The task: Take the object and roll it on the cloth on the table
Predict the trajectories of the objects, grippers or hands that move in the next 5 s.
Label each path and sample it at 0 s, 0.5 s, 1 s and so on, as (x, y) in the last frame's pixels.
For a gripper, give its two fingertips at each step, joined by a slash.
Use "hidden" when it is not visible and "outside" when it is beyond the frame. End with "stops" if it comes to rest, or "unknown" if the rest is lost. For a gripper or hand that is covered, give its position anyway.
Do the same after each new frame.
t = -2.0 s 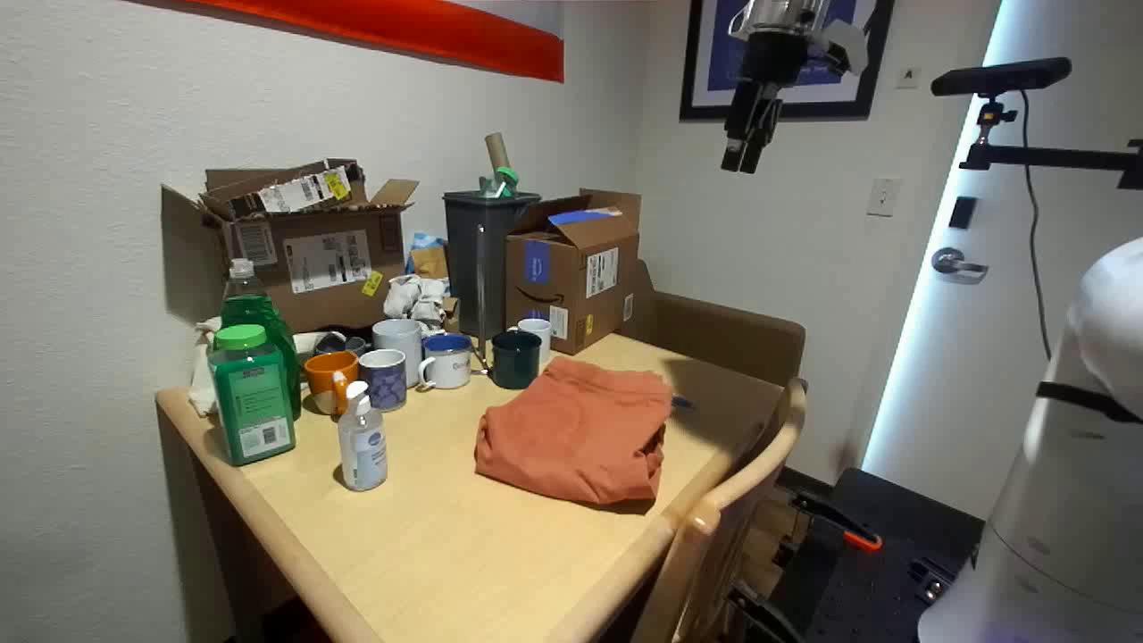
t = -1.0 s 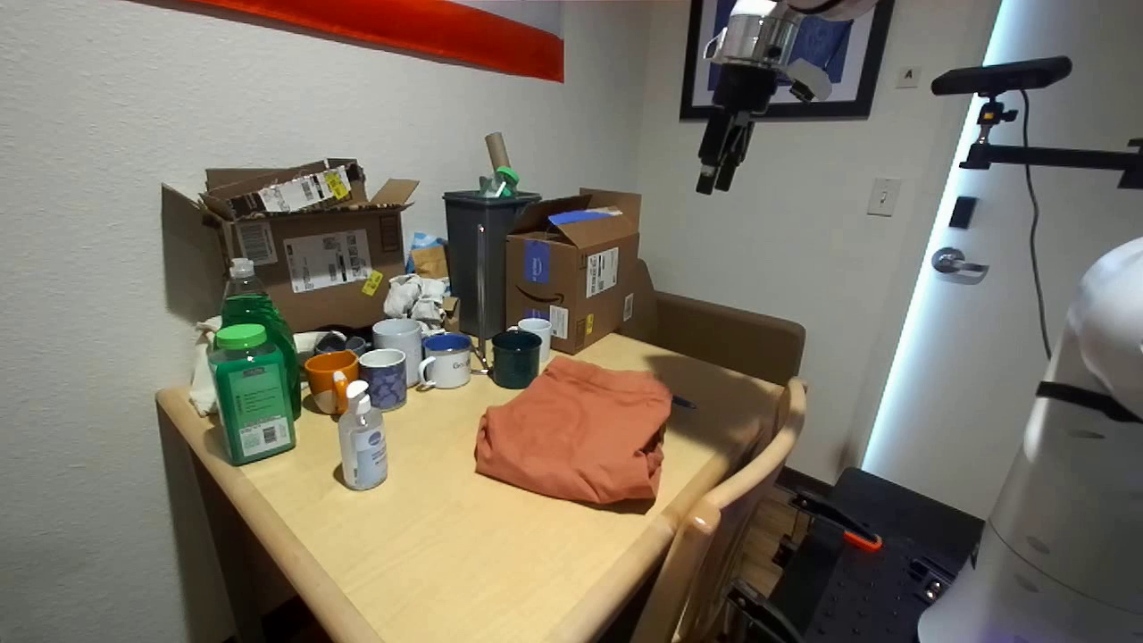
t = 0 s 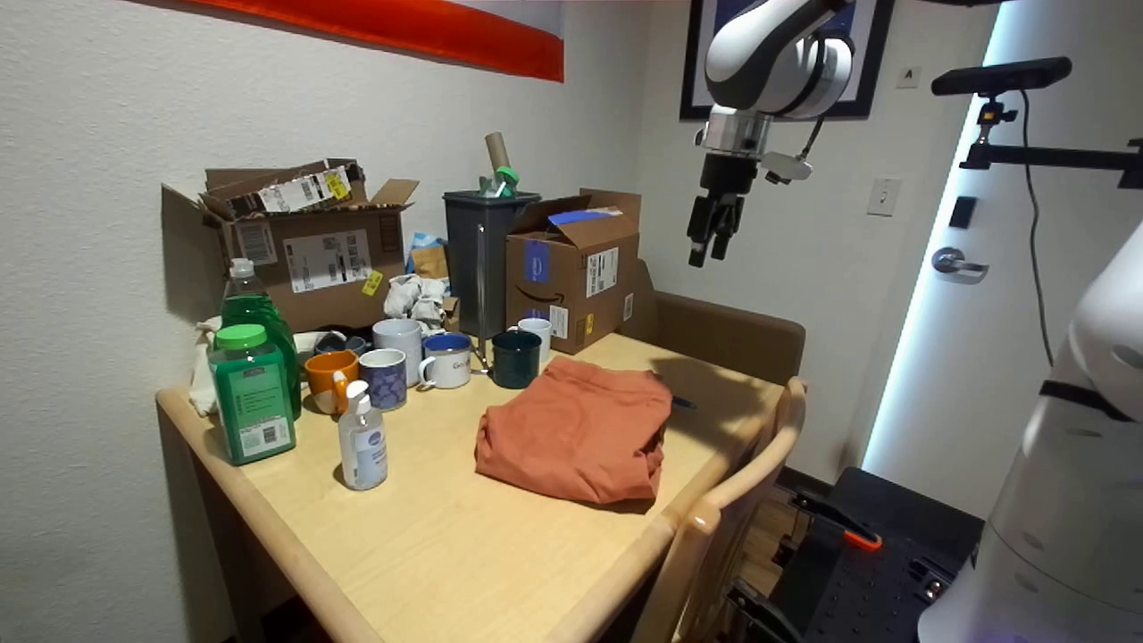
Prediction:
gripper: (715, 258)/(696, 265) (727, 292)/(703, 299) (719, 325)/(693, 335) (709, 350)/(685, 363) (710, 350)/(686, 363) (707, 351)/(683, 364) (697, 362)/(674, 377) (682, 376)/(663, 392) (672, 387)/(654, 403) stops

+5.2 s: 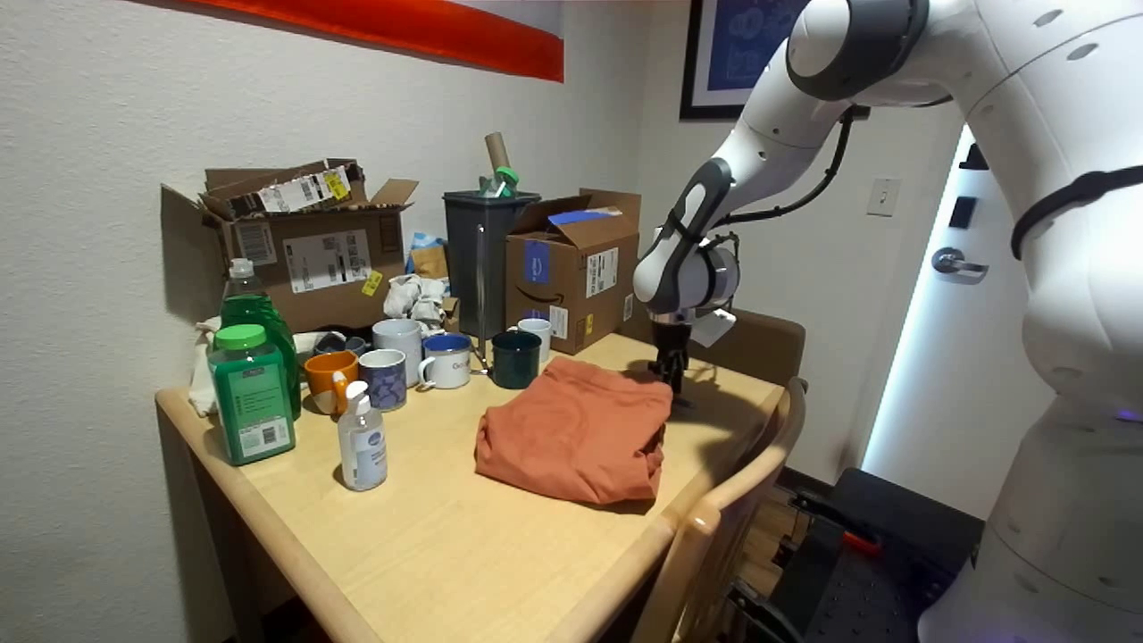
lint roller with blue handle: (655, 389) (655, 388) (659, 383) (658, 375) (650, 368) (622, 364) (591, 379) (562, 404) (538, 424) (527, 434) (528, 441)
gripper: (676, 391)/(662, 405) (669, 396)/(665, 400) (672, 396)/(670, 398) (674, 382)/(672, 385) (665, 376)/(663, 379) (644, 366)/(642, 369) (597, 392)/(594, 395) (578, 416)/(574, 419) (554, 432)/(550, 436) (539, 446)/(535, 450) (548, 456)/(543, 459)

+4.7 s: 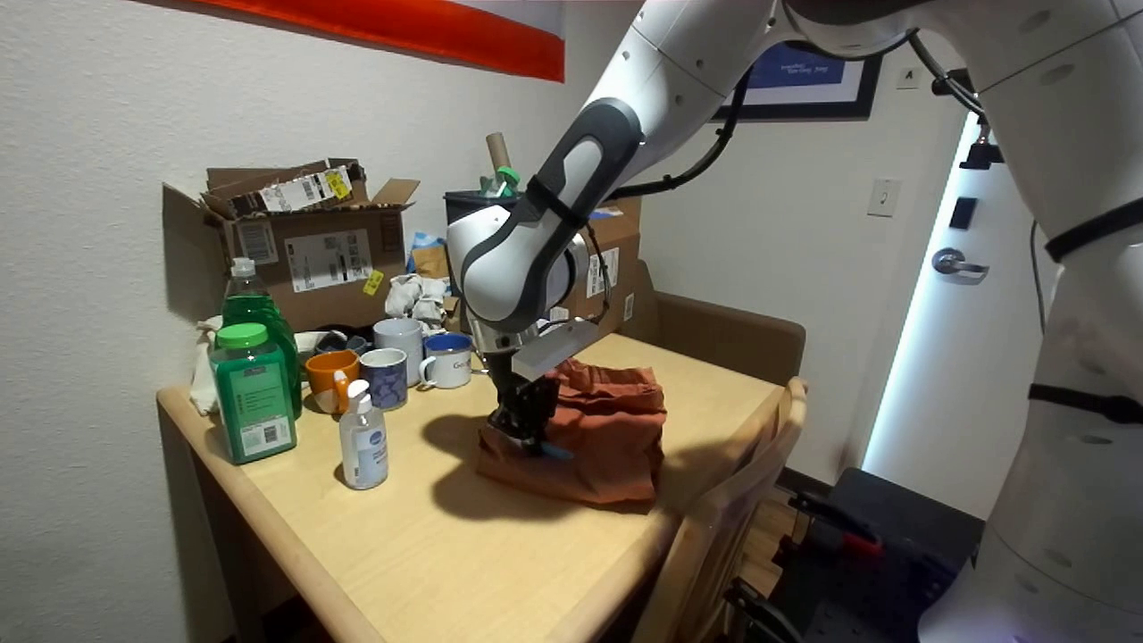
lint roller with blue handle: (525, 438) (531, 444) (536, 451) (541, 457) (545, 457) (559, 447) (576, 434) (593, 422) (612, 411) (630, 392) (645, 397)
gripper: (541, 449)/(537, 453) (555, 461)/(550, 464) (555, 461)/(551, 464) (555, 466)/(550, 470) (557, 466)/(552, 470) (572, 458)/(567, 461) (589, 443)/(584, 446) (608, 432)/(603, 435) (625, 421)/(620, 423) (642, 403)/(637, 405) (656, 408)/(651, 410)

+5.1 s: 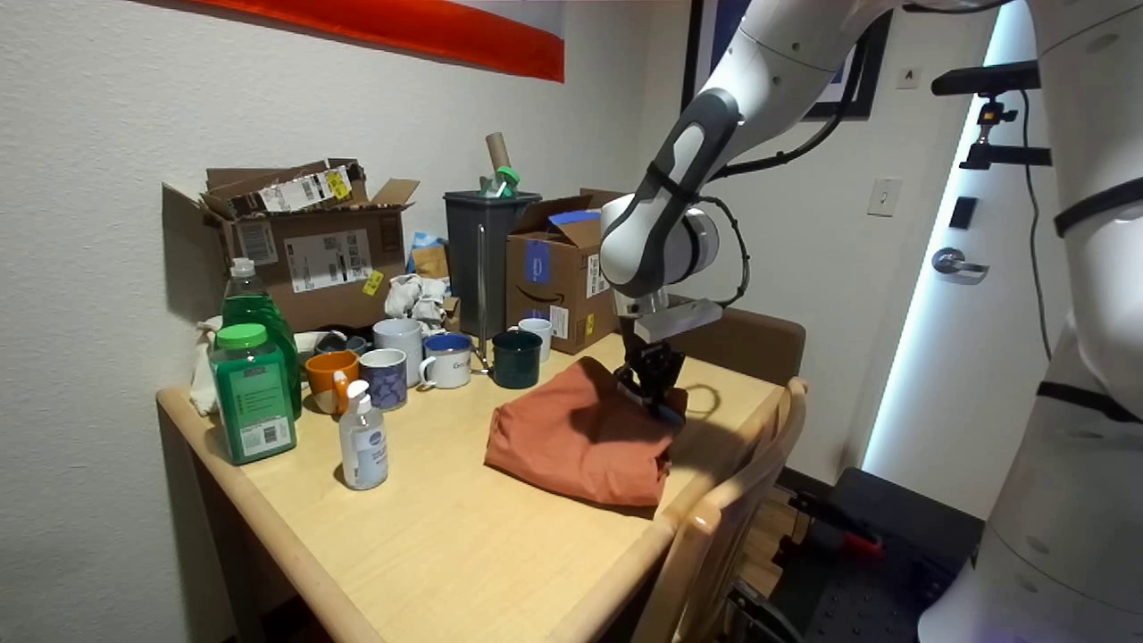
lint roller with blue handle: (648, 400) (658, 391) (670, 399) (663, 414) (644, 429) (625, 446) (608, 470) (591, 494) (602, 494) (628, 477) (640, 462)
gripper: (659, 411)/(655, 413) (665, 397)/(660, 399) (688, 412)/(682, 413) (675, 418)/(670, 420) (655, 445)/(650, 448) (637, 453)/(633, 456) (618, 474)/(614, 478) (605, 502)/(601, 507) (615, 503)/(611, 508) (647, 490)/(643, 494) (661, 468)/(657, 472)

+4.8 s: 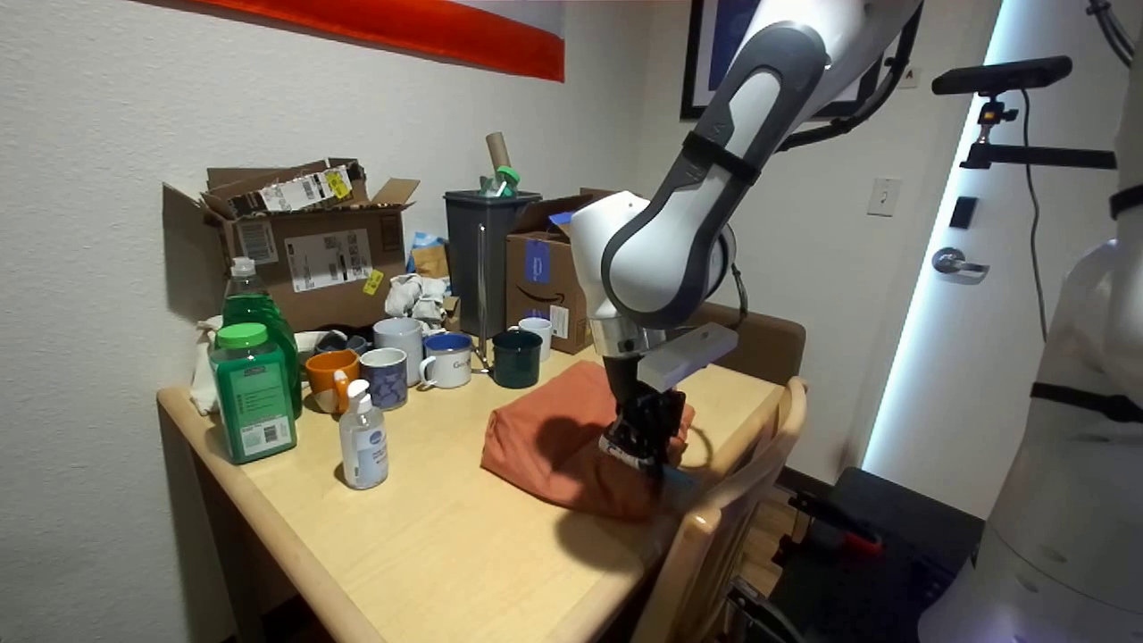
lint roller with blue handle: (643, 461) (636, 464) (643, 458) (653, 450) (666, 438) (675, 424) (667, 398) (659, 373) (646, 366) (629, 375) (612, 385)
gripper: (659, 473)/(655, 477) (654, 475)/(650, 479) (651, 474)/(647, 477) (666, 459)/(661, 462) (681, 449)/(676, 451) (692, 436)/(687, 438) (690, 417)/(685, 419) (675, 378)/(670, 380) (648, 369)/(644, 370) (632, 390)/(628, 392) (626, 396)/(621, 398)

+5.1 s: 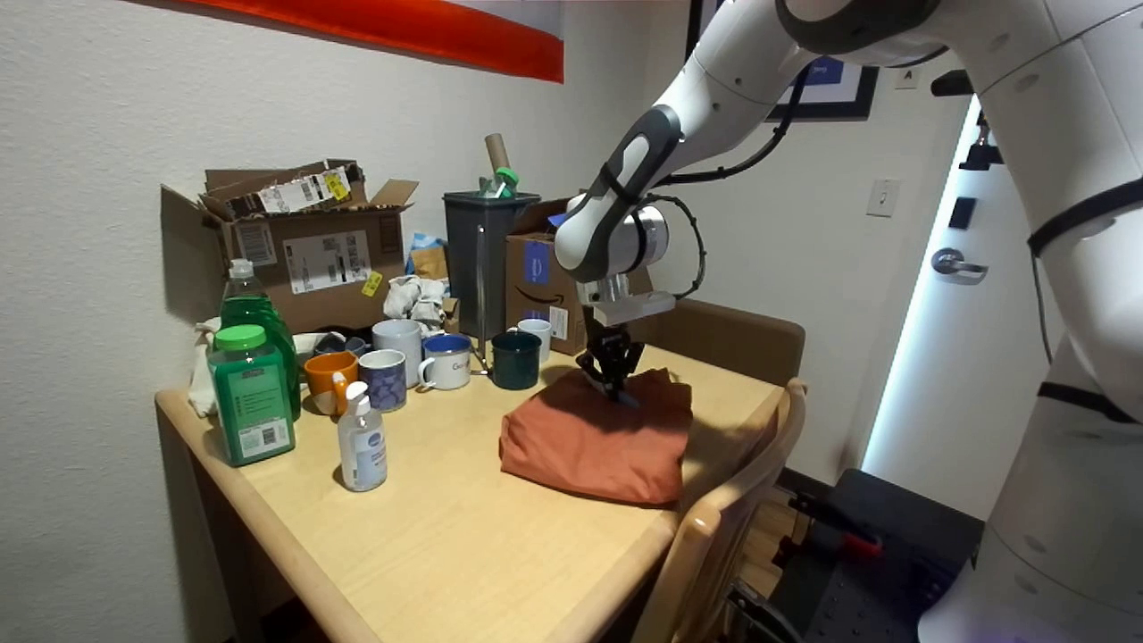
lint roller with blue handle: (607, 388) (587, 410) (566, 432) (554, 451) (558, 466) (542, 481) (523, 496) (497, 510) (464, 523) stops
gripper: (620, 398)/(616, 399) (595, 415)/(590, 418) (578, 441)/(575, 445) (567, 460)/(563, 464) (574, 473)/(571, 478) (575, 470)/(572, 475) (555, 484)/(551, 489) (506, 525)/(501, 530) (481, 533)/(475, 537) (490, 523)/(464, 542) (516, 486)/(470, 522)

